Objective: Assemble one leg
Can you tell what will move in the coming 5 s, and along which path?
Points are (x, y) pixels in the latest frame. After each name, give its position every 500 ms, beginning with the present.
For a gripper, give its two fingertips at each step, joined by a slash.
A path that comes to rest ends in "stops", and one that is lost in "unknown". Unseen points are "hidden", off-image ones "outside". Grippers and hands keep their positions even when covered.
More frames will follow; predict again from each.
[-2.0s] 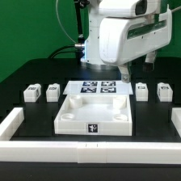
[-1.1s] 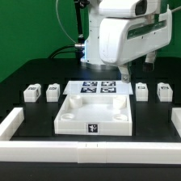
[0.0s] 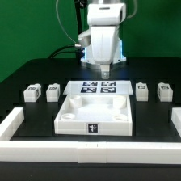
white square tabletop: (95, 114) (95, 114) (95, 114) (94, 115) (96, 114) (116, 121) (138, 127) (141, 128) stops
gripper: (105, 79)/(106, 71) (103, 104)/(102, 95) (101, 107)/(101, 99) (101, 104)/(101, 103) (101, 104)/(101, 103) (112, 108)/(112, 107) (136, 115)/(136, 114) (140, 115)/(139, 114) (140, 119)/(138, 111) (140, 121)/(137, 109) (142, 104)/(142, 94)

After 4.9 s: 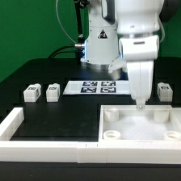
white table leg with tags: (165, 92) (165, 92) (165, 92) (165, 92) (165, 92) (165, 92) (165, 92) (165, 92) (166, 91) (164, 87) (161, 75)
gripper: (141, 111)/(139, 101) (157, 91)/(167, 83) (155, 90)/(176, 84) (162, 88)/outside (157, 87)/outside (154, 85)/(179, 84) (159, 92)/outside (161, 93)/(179, 92) (165, 92)/(176, 92) (160, 84)/(171, 83) (161, 65)/(174, 64)

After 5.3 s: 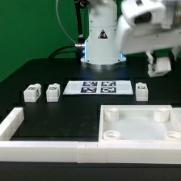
white table leg with tags: (159, 67) (149, 60) (158, 68) (167, 81) (171, 94) (175, 107) (175, 111) (177, 112) (177, 113) (176, 115) (175, 117)
gripper: (157, 64)/(169, 62) (144, 45)/(159, 42) (148, 54)/(164, 53) (153, 69)/(169, 68) (160, 78)/(176, 76) (165, 89)/outside (169, 94)/outside (171, 94)/outside (165, 96)/(179, 95) (166, 101)/outside (156, 103)/outside

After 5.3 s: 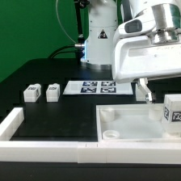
gripper: (156, 103)/outside (158, 105)/outside (155, 108)/outside (157, 110)/outside (167, 108)/outside (167, 107)/outside (168, 107)/(178, 113) (169, 107)/(177, 113) (161, 110)/outside (156, 114)/outside (165, 113)/outside

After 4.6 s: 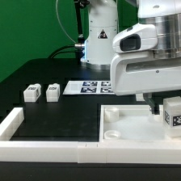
gripper: (159, 114)/outside (164, 113)/(179, 114) (167, 110)/(174, 117) (167, 108)/outside (160, 111)/outside (159, 114)/outside (167, 114)/outside (166, 113)/outside (166, 113)/outside (168, 111)/outside (168, 109)/outside

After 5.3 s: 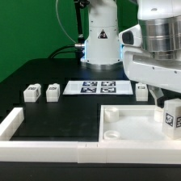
gripper: (164, 108)/outside (156, 113)/outside (156, 117)/outside (166, 113)/outside (175, 111)/outside outside (168, 108)/outside (158, 113)/outside (165, 116)/outside (170, 114)/outside (176, 114)/(179, 121)

